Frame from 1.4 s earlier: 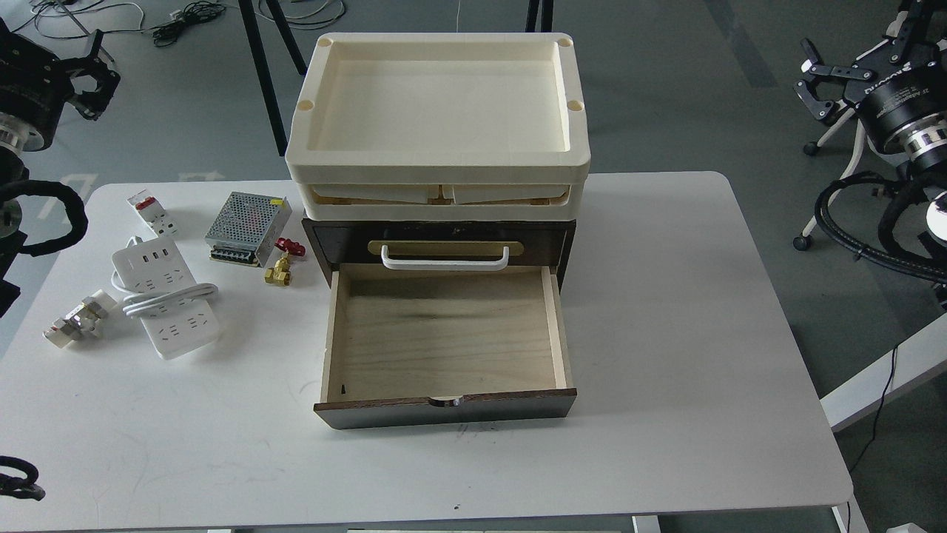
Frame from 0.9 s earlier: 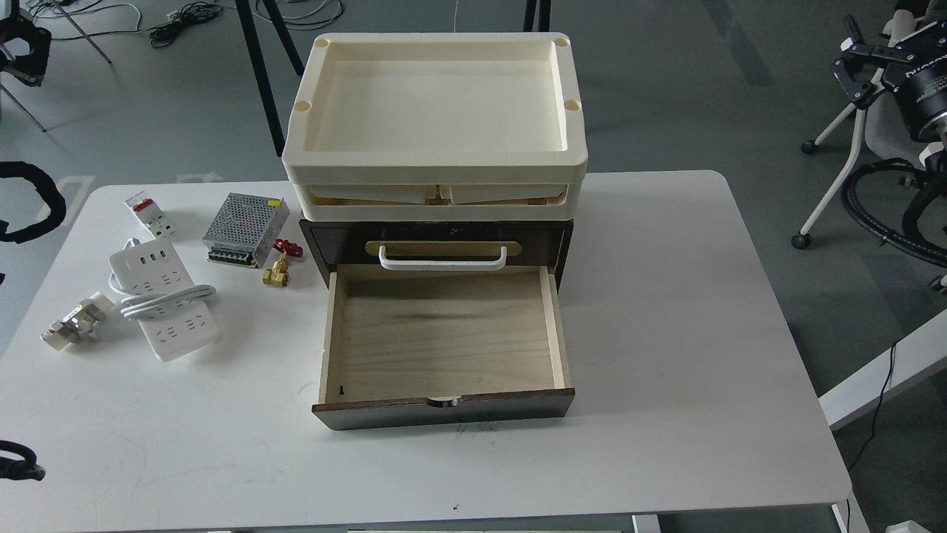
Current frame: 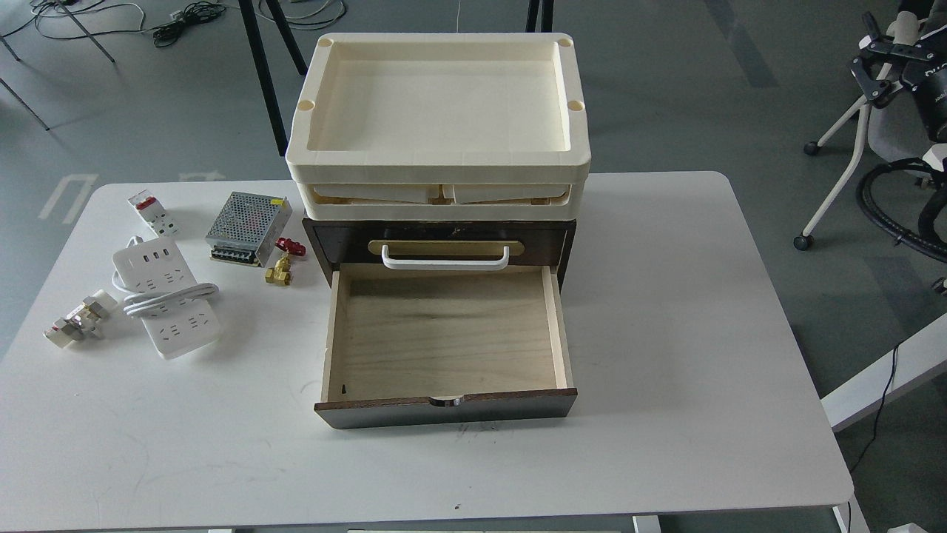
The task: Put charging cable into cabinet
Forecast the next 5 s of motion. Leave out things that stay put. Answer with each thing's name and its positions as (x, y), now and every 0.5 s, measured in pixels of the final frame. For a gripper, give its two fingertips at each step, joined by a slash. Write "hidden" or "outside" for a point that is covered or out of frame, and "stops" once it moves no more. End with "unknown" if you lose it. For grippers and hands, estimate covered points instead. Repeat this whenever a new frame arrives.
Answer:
white power strip with coiled cable: (164, 298) (164, 298) (164, 298) (164, 298) (164, 298) (164, 298) (164, 298) (164, 298) (167, 293) (169, 267) (96, 247)
robot's left gripper: outside (193, 112)/(139, 76) (184, 300)/(137, 257) (223, 304)/(179, 273) (208, 302)/(163, 274) (209, 295)/(165, 269) (206, 292)/(170, 270) (190, 300)/(159, 279) (178, 291)/(176, 289) (183, 249)/(183, 249) (72, 222)/(72, 222)
robot's right gripper: outside/(881, 10) outside/(944, 45) outside/(928, 71) outside/(925, 82) outside/(920, 92) outside/(919, 100) outside/(918, 108) outside/(919, 111) outside/(922, 117) stops

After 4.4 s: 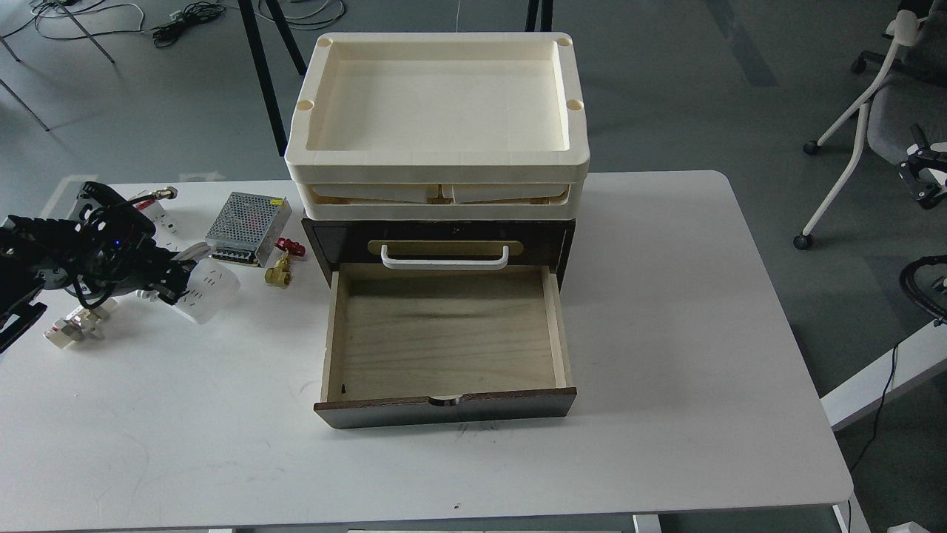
white power strip with coiled cable: (179, 269) (80, 241) (236, 296) (369, 309) (426, 302) (428, 310) (424, 323) (431, 327) (431, 322) (432, 331) (436, 338)
robot's left gripper: (185, 257)/(185, 257) (80, 222)/(80, 222) (158, 265)/(158, 265) (366, 271)/(366, 271) (418, 261)/(418, 261) (415, 280)/(415, 280) (411, 305)/(411, 305) (430, 310)/(430, 310) (411, 307)/(411, 307) (417, 300)/(405, 301) (394, 283)/(367, 287)
robot's right gripper: outside/(922, 124) outside/(922, 122) outside/(922, 124) outside/(937, 137) outside/(936, 148) outside/(935, 151) outside/(933, 156) outside/(933, 165) outside/(932, 169) outside/(932, 175) outside/(931, 178)

